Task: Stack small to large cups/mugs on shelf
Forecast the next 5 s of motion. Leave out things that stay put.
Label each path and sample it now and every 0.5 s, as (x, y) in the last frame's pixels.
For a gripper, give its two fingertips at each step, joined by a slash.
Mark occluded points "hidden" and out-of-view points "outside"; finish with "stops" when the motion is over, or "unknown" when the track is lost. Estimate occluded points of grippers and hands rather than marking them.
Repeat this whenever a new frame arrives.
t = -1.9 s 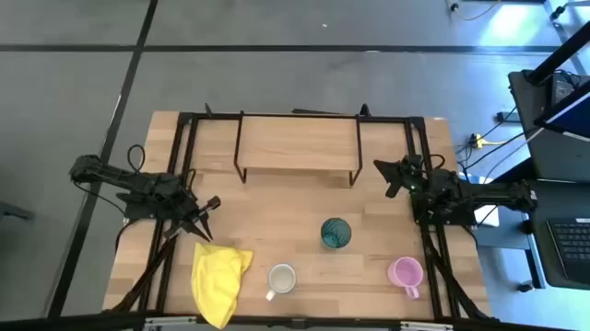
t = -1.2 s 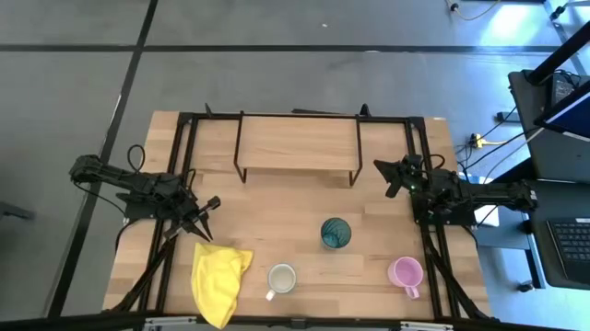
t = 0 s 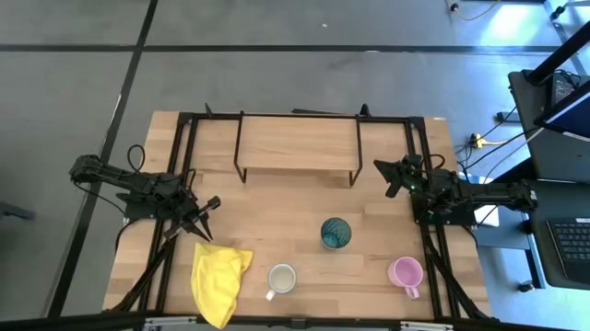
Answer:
robot's right gripper: (374, 162)/(374, 161) (376, 158)/(376, 158) (449, 164)/(449, 163) (462, 178)/(461, 177) (465, 126)/(465, 126) (453, 133)/(453, 133) (444, 132)/(444, 131) (425, 136)/(425, 135) (420, 133)/(420, 133) stops

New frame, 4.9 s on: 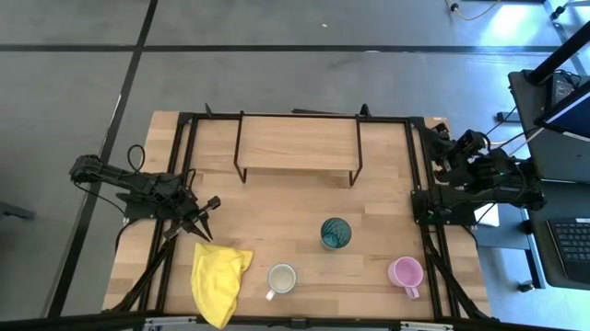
robot's left gripper: (211, 240)/(210, 242) (216, 236)/(215, 237) (217, 222)/(216, 224) (184, 205)/(183, 206) (213, 188)/(212, 189) (213, 203)/(212, 204) (217, 216)/(216, 218) (209, 196)/(207, 198) (216, 184)/(214, 186) (211, 176)/(209, 178) (212, 162)/(211, 165)
robot's right gripper: (423, 129)/(422, 128) (416, 142)/(415, 142) (405, 148)/(405, 148) (406, 149)/(405, 148) (378, 159)/(378, 158) (370, 180)/(370, 179) (357, 168)/(357, 167) (367, 178)/(367, 177) (357, 173)/(356, 172) (357, 172)/(356, 171) (354, 167)/(354, 166)

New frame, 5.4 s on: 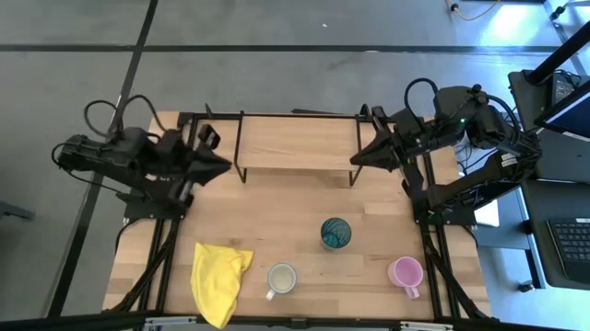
robot's left gripper: (230, 163)/(229, 165) (261, 200)/(260, 201) (261, 200)/(261, 202) (258, 214)/(258, 216) (255, 226)/(255, 228) (266, 249)/(267, 250) (259, 265)/(260, 266) (271, 266)/(276, 269) stops
robot's right gripper: (352, 163)/(351, 162) (359, 161)/(358, 160) (374, 168)/(374, 167) (366, 163)/(366, 162) (358, 154)/(358, 153) (356, 143)/(357, 142) (362, 121)/(362, 120) (362, 120)/(362, 119) (364, 123)/(364, 122) (365, 116)/(365, 115) (365, 113)/(365, 112)

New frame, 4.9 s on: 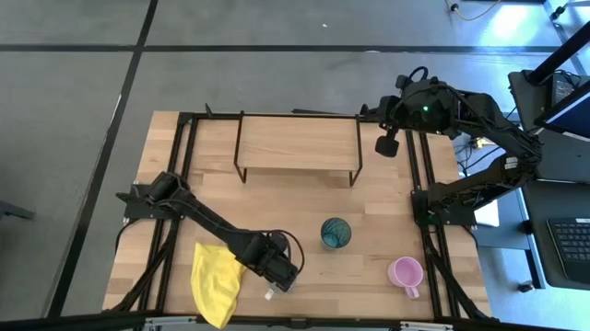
white patterned mug: (280, 279) (284, 270) (286, 220) (289, 171) (291, 141) (294, 144) (297, 145) (297, 144) (293, 142) stops
robot's left gripper: (270, 269)/(273, 272) (277, 260)/(277, 261) (274, 203)/(275, 203) (278, 138)/(278, 138) (277, 133)/(278, 133) (282, 138)/(282, 138) (286, 138)/(287, 138) (285, 137)/(285, 137) (282, 135)/(282, 135) stops
robot's right gripper: (366, 114)/(366, 113) (367, 105)/(367, 104) (373, 94)/(373, 94) (392, 73)/(393, 72) (356, 97)/(356, 96) (325, 123)/(325, 123) (320, 134)/(320, 134) (319, 135)/(319, 135) (319, 135)/(319, 135) (311, 130)/(311, 130) (305, 136)/(305, 135)

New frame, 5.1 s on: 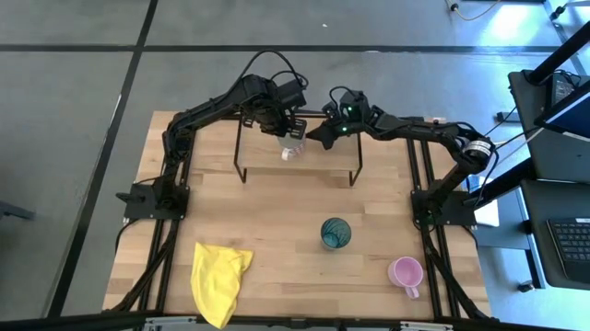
robot's right gripper: (305, 136)/(305, 136) (305, 136)/(305, 135) (305, 131)/(305, 131) (306, 131)/(306, 131) (307, 132)/(307, 132) (311, 137)/(311, 137) (316, 143)/(316, 143) (312, 153)/(312, 153) (311, 148)/(311, 148) (311, 141)/(311, 141) (312, 139)/(312, 139)

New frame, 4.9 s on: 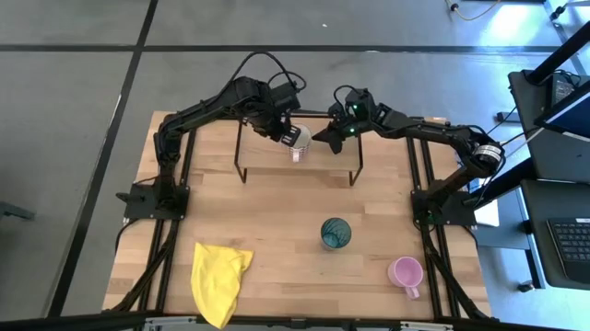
robot's left gripper: (274, 135)/(278, 137) (270, 129)/(275, 131) (271, 126)/(275, 128) (273, 129)/(277, 131) (275, 128)/(279, 131) (276, 156)/(279, 160) (283, 170)/(285, 175) (293, 169)/(295, 175) (291, 177)/(292, 183) (309, 220)/(307, 226) (280, 218)/(277, 223)
robot's right gripper: (312, 138)/(312, 138) (310, 148)/(310, 148) (309, 150)/(309, 150) (309, 147)/(309, 147) (316, 142)/(316, 142) (363, 154)/(362, 153) (377, 190)/(377, 190) (399, 202)/(399, 201) (411, 231)/(411, 230) (391, 252)/(391, 251) (381, 256)/(381, 255)

